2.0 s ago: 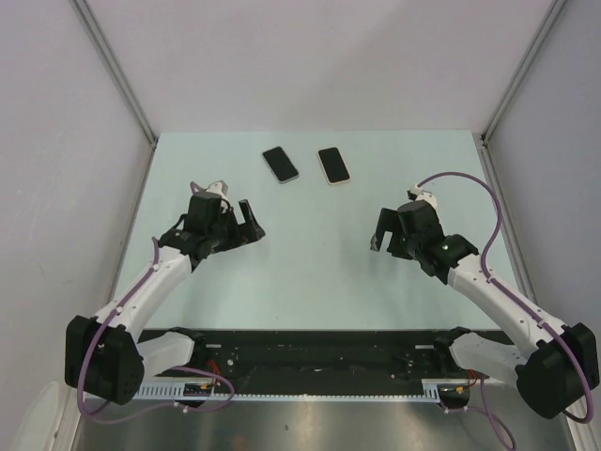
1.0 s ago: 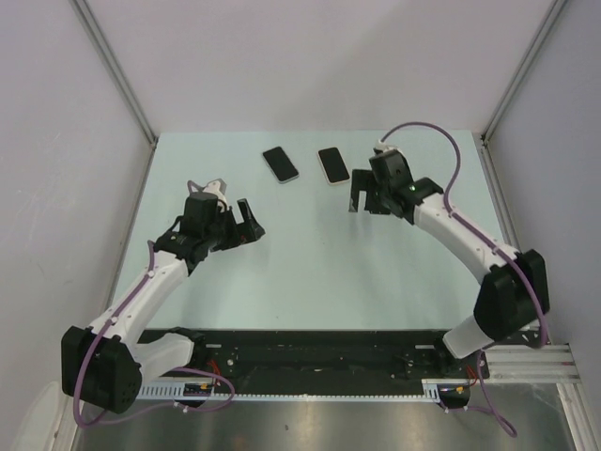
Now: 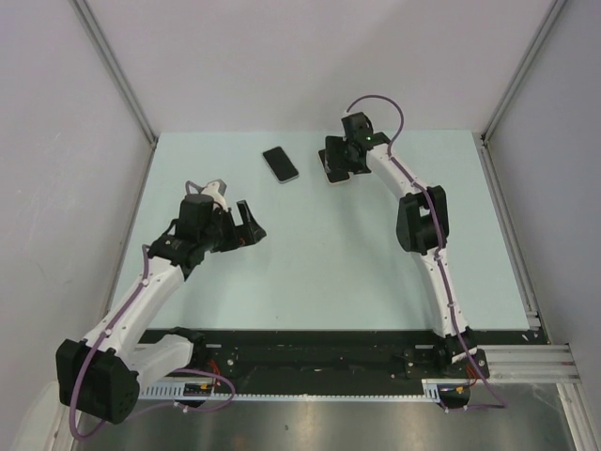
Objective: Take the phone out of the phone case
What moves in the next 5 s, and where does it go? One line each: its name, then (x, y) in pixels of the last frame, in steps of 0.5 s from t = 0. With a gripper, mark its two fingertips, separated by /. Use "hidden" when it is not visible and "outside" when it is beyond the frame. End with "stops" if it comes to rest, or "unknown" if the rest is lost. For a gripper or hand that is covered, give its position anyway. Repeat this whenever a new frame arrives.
black smartphone: (333, 165) (333, 165) (335, 170) (338, 181) (340, 225) (331, 247) (324, 252) (320, 254) (323, 228) (326, 194) (324, 185)
cream phone case: (333, 165) (333, 165) (335, 170) (338, 181) (340, 225) (331, 247) (324, 252) (320, 254) (323, 228) (326, 194) (324, 185)
robot's left gripper: (236, 239)/(264, 233) (235, 241)/(264, 234) (235, 243)/(264, 236) (236, 249)/(264, 241) (277, 250)/(295, 233) (306, 255)/(323, 237) (312, 254)/(328, 239) (318, 246)/(320, 245) (324, 229)/(325, 227) (330, 177)/(331, 176) (325, 171)/(325, 170)
robot's right gripper: (329, 171)/(355, 172) (323, 180)/(349, 177) (326, 181)/(347, 176) (329, 193)/(351, 191) (332, 240)/(353, 241) (320, 263)/(341, 263) (310, 271)/(331, 271) (309, 271)/(330, 272) (327, 234)/(354, 236) (354, 214)/(373, 215) (347, 217)/(354, 213)

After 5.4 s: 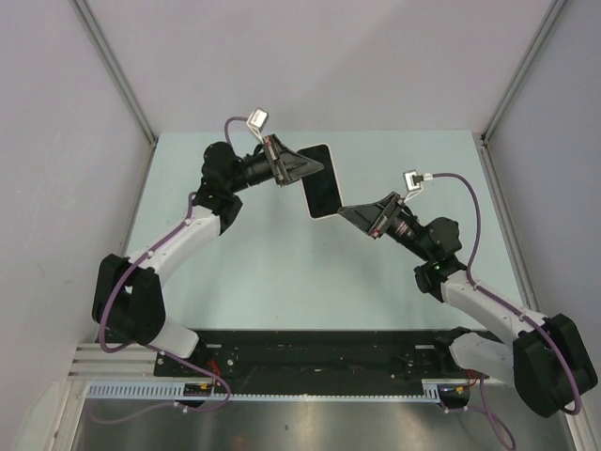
black smartphone: (320, 181) (313, 177) (302, 162) (294, 153) (289, 153) (285, 151) (279, 149) (283, 188) (294, 200) (310, 195) (311, 197)
cream phone case: (320, 181) (313, 177) (302, 162) (294, 153) (289, 153) (285, 151) (279, 149) (283, 188) (294, 200) (310, 195) (311, 197)
robot's left gripper: (323, 166)/(323, 165) (315, 161)/(315, 160) (301, 146)/(300, 146) (291, 136)/(290, 135) (287, 136)/(286, 135) (281, 136)/(280, 135) (274, 130)/(273, 130) (287, 174)/(284, 176) (295, 177)/(293, 178) (311, 175)/(311, 174) (312, 176)/(311, 175)
robot's right gripper: (339, 208)/(339, 208) (334, 200)/(334, 201) (332, 180)/(331, 181) (328, 167)/(326, 168) (322, 166)/(320, 167) (315, 166)/(313, 167) (311, 158)/(308, 159) (278, 199)/(278, 199) (316, 203)/(316, 204) (363, 189)/(365, 188) (332, 208)/(337, 208)

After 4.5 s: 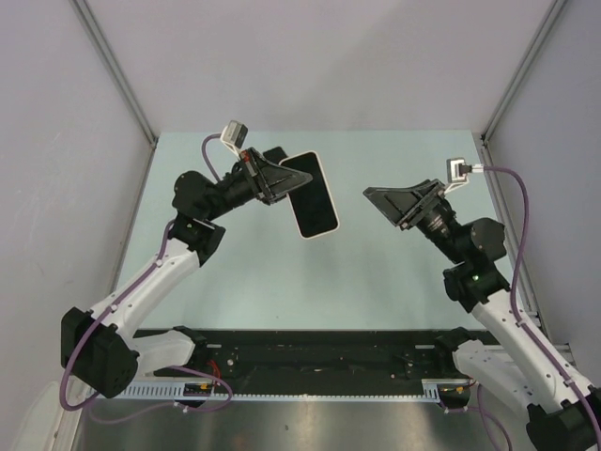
black smartphone: (310, 195) (311, 197) (317, 206) (317, 206) (313, 205) (310, 205) (303, 200) (297, 190) (293, 180) (288, 168) (275, 151)
cream phone case: (310, 195) (311, 197) (317, 206) (317, 206) (313, 205) (310, 205) (303, 200) (297, 190) (293, 180) (288, 168) (275, 151)
robot's left gripper: (311, 175)/(311, 174) (312, 176)/(311, 175) (320, 189)/(320, 188) (320, 188)/(320, 187) (323, 186)/(323, 184) (325, 185)/(325, 184) (309, 173)/(309, 172) (306, 166)/(306, 165) (303, 161)/(303, 160) (295, 148)/(294, 147) (277, 123)/(275, 122)
robot's right gripper: (364, 188)/(366, 188) (332, 208)/(336, 208) (346, 194)/(347, 194) (328, 204)/(328, 204) (325, 203)/(325, 203) (323, 202)/(323, 203) (343, 214)/(350, 212) (320, 214)/(322, 213) (313, 207)/(313, 207) (311, 188)/(311, 188) (306, 163)/(305, 163)

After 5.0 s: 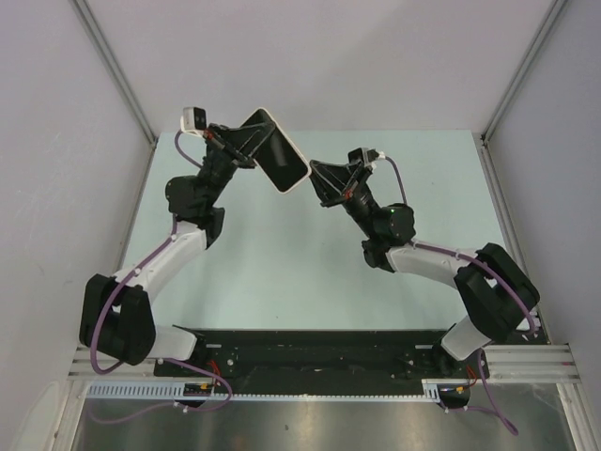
black smartphone: (275, 150) (273, 161) (277, 170) (281, 172) (284, 173) (283, 173) (281, 172) (282, 174) stops
cream phone case: (275, 150) (273, 161) (277, 170) (281, 172) (284, 173) (283, 173) (281, 172) (282, 174) stops
robot's left gripper: (277, 123)/(275, 122) (279, 138)/(277, 138) (283, 141)/(281, 140) (290, 145)/(288, 144) stops
robot's right gripper: (306, 163)/(305, 163) (289, 173)/(289, 173) (342, 185)/(346, 186) (323, 202)/(334, 199) (318, 198)/(329, 193) (316, 199)/(330, 195) (296, 195)/(315, 193) (307, 194)/(328, 192) (316, 199)/(338, 196) (321, 201)/(344, 199) (319, 203)/(342, 201)

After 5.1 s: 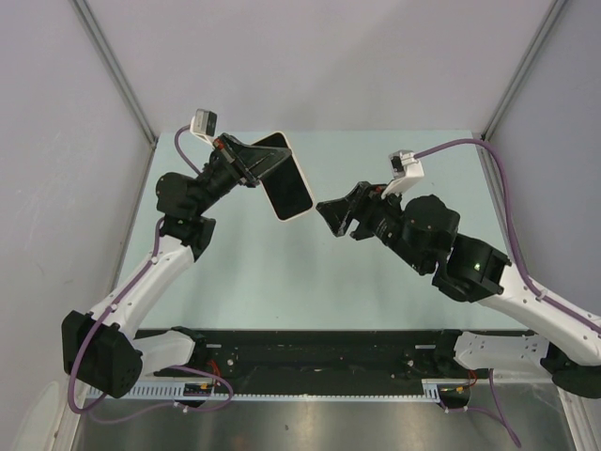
black smartphone: (283, 177) (282, 176) (280, 174) (272, 179) (270, 182) (272, 180) (274, 179) stops
cream phone case: (283, 177) (282, 176) (280, 174) (272, 179) (270, 182) (272, 180) (274, 179) stops
robot's left gripper: (291, 149)/(290, 148) (291, 149)/(290, 148) (288, 147)/(287, 146) (284, 148)/(283, 147) (278, 151)/(276, 151) (282, 149)/(281, 149) stops
robot's right gripper: (319, 204)/(341, 201) (316, 204)/(339, 201) (312, 202)/(336, 200) (304, 203)/(328, 202) (313, 205)/(336, 203) (326, 197)/(345, 190) (313, 201)/(333, 194) stops

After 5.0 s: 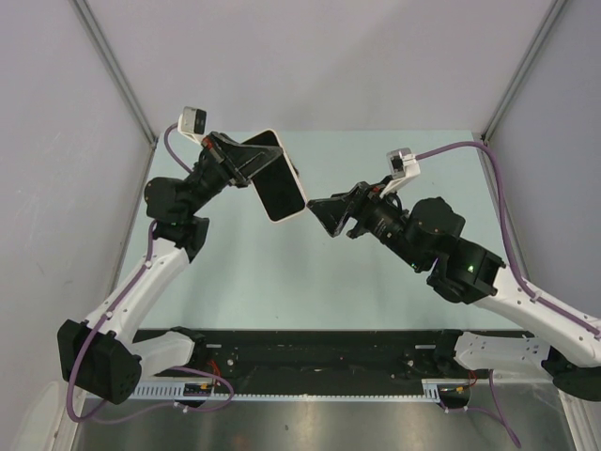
black smartphone: (274, 176) (270, 172) (266, 167) (262, 163) (259, 160) (259, 159) (257, 157) (255, 162) (252, 167) (261, 169) (294, 183)
cream phone case: (274, 176) (270, 172) (266, 167) (262, 163) (259, 160) (259, 159) (257, 157) (255, 162) (253, 167) (263, 169) (300, 180)
robot's left gripper: (283, 147)/(281, 147) (280, 145)/(279, 145) (275, 140)/(274, 139) (270, 134)/(269, 134) (267, 132)/(266, 131) (266, 131)/(266, 130) (265, 130)/(265, 130) (262, 131)/(260, 130) (261, 139)/(259, 139) (268, 141)/(266, 141) (302, 180)/(301, 170)
robot's right gripper: (310, 201)/(332, 195) (305, 199)/(328, 194) (299, 194)/(321, 189) (295, 187)/(319, 183) (293, 183)/(319, 180) (292, 182)/(318, 179) (288, 181)/(315, 179) (272, 183)/(287, 179) (258, 192)/(263, 188) (267, 190)/(267, 189) (315, 200)/(317, 200)

